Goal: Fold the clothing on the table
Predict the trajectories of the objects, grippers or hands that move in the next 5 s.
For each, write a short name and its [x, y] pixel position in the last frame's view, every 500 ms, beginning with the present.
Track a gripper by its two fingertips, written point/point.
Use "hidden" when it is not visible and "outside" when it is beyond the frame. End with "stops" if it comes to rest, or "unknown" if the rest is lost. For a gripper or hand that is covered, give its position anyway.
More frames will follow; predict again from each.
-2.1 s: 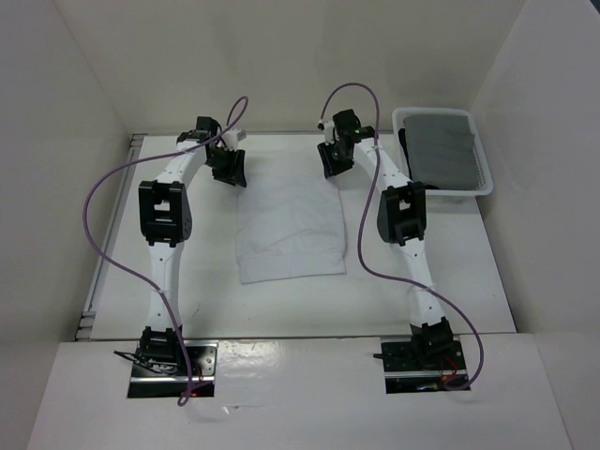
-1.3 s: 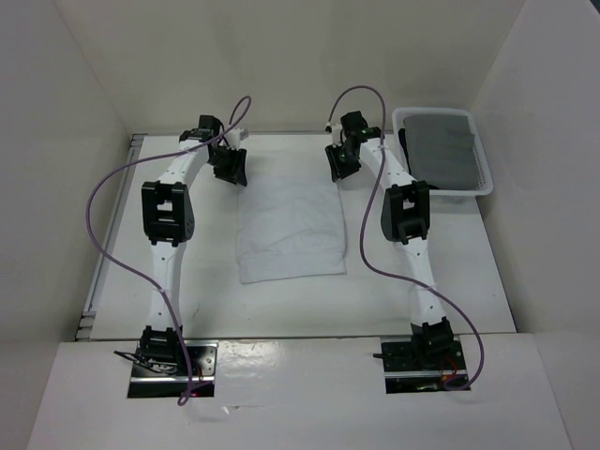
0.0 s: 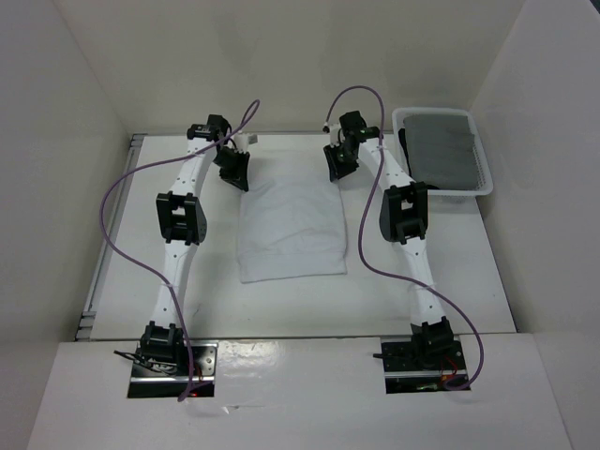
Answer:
white cloth garment: [292, 229] [292, 222] [292, 216] [295, 212] [295, 213] [293, 223] [291, 235] [299, 243] [306, 247] stops
robot's left gripper: [247, 190]/[248, 190] [247, 188]/[247, 188] [244, 164]/[244, 164] [244, 163]/[244, 163] [247, 171]/[247, 171] [236, 199]/[236, 199] [231, 209]/[232, 210] [227, 224]/[231, 229] [226, 233]/[230, 237] [197, 217]/[215, 224] [177, 222]/[204, 226]
robot's right gripper: [330, 181]/[336, 179] [332, 179]/[332, 179] [335, 167]/[335, 167] [339, 158]/[339, 158] [343, 165]/[343, 165] [344, 182]/[344, 182] [340, 208]/[340, 208] [347, 220]/[347, 220] [348, 255]/[352, 243] [327, 250]/[340, 225] [302, 254]/[318, 232]

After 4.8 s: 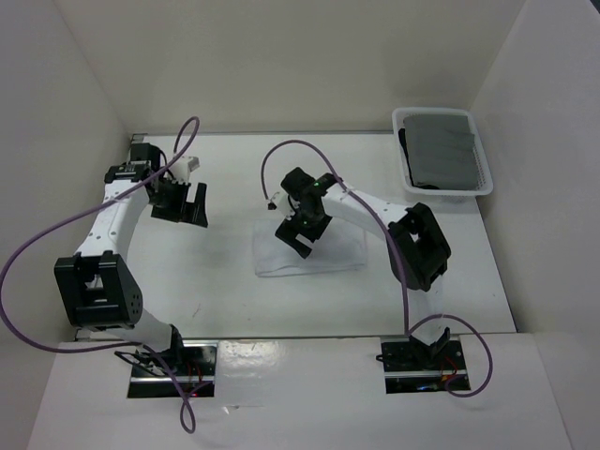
white cloth garment: [307, 247] [306, 244] [305, 241] [302, 237] [291, 223] [284, 214] [281, 208] [291, 207] stops
robot's left gripper: [180, 220]/[206, 225] [173, 223]/[201, 225] [173, 223]/[201, 226] [172, 223]/[200, 226] [172, 221]/[200, 224] [170, 222]/[198, 223] [174, 222]/[201, 223] [186, 224]/[211, 224] [215, 210]/[233, 209] [228, 209]/[245, 210] [234, 209]/[245, 209]
robot's right gripper: [304, 256]/[319, 233] [305, 255]/[322, 233] [313, 254]/[332, 235] [306, 244]/[325, 227] [294, 230]/[314, 214] [289, 221]/[308, 205] [287, 216]/[306, 199] [298, 213]/[317, 197] [316, 204]/[337, 186] [325, 209]/[346, 192] [327, 208]/[349, 191]

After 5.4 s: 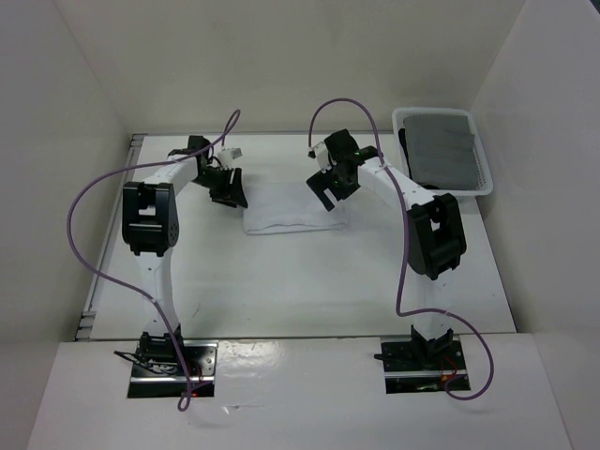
robot's right gripper: [328, 207]/[350, 191] [329, 207]/[351, 190] [329, 207]/[351, 190] [336, 203]/[359, 188] [340, 206]/[360, 201] [337, 207]/[354, 204] [338, 208]/[349, 206] [335, 211]/[343, 209] [338, 210]/[338, 210] [332, 204]/[332, 204] [328, 192]/[329, 192]

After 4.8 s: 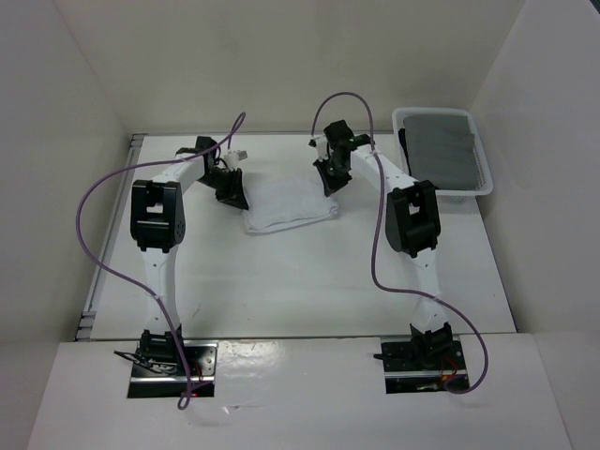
white cloth garment: [289, 203] [286, 202] [279, 202] [273, 205] [268, 207] [268, 210] stops
robot's right gripper: [327, 195]/[328, 194] [323, 189]/[323, 189] [303, 189]/[304, 189] [290, 193]/[290, 193] [274, 185]/[275, 184] [260, 209]/[260, 209] [253, 213]/[253, 213] [245, 221]/[258, 207] [245, 221]/[258, 206] [251, 200]/[264, 183] [264, 199]/[278, 183]

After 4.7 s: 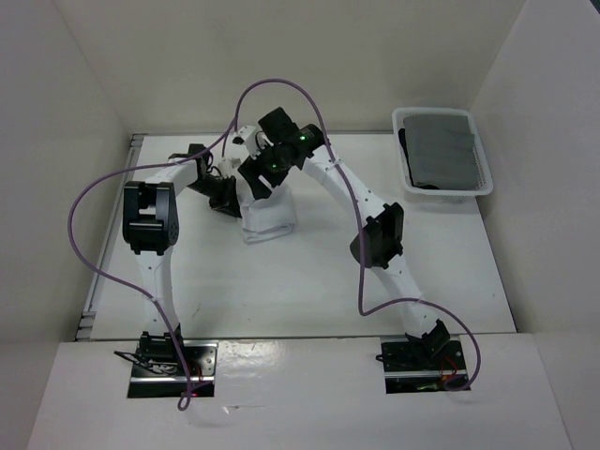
robot's left gripper: [241, 217]/[241, 217] [240, 218]/[240, 218] [240, 218]/[240, 218] [240, 219]/[240, 219] [238, 222]/[238, 222] [238, 224]/[239, 224] [211, 218]/[230, 214] [144, 202]/[167, 195] [141, 208]/[165, 201] [138, 210]/[163, 204] [136, 211]/[162, 205]
robot's right gripper: [256, 197]/[269, 180] [269, 203]/[283, 187] [270, 201]/[286, 186] [261, 198]/[277, 184] [248, 207]/[264, 192] [246, 206]/[262, 192] [245, 201]/[262, 187] [243, 198]/[260, 183] [250, 188]/[269, 173] [255, 179]/[274, 164] [251, 196]/[269, 180]

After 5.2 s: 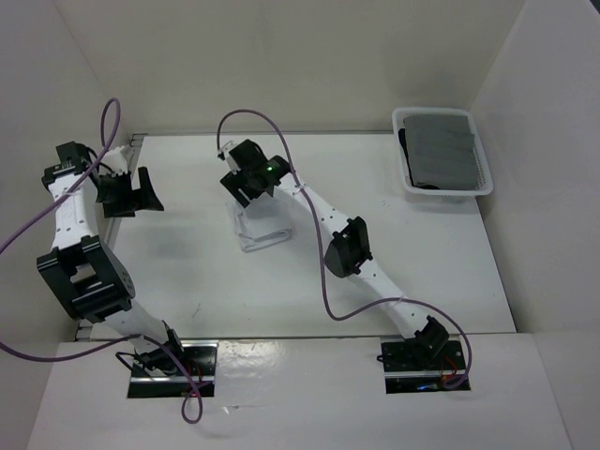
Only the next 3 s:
robot's left gripper: [136, 214]/[162, 208] [138, 217]/[164, 211] [138, 218]/[164, 211] [138, 215]/[164, 208] [118, 219]/[149, 211] [119, 229]/[150, 220] [119, 228]/[150, 219]
robot's right gripper: [243, 201]/[260, 184] [242, 214]/[257, 198] [239, 215]/[255, 199] [253, 172]/[275, 153] [393, 174]/[426, 172] [444, 205]/[478, 214] [448, 208]/[482, 218]

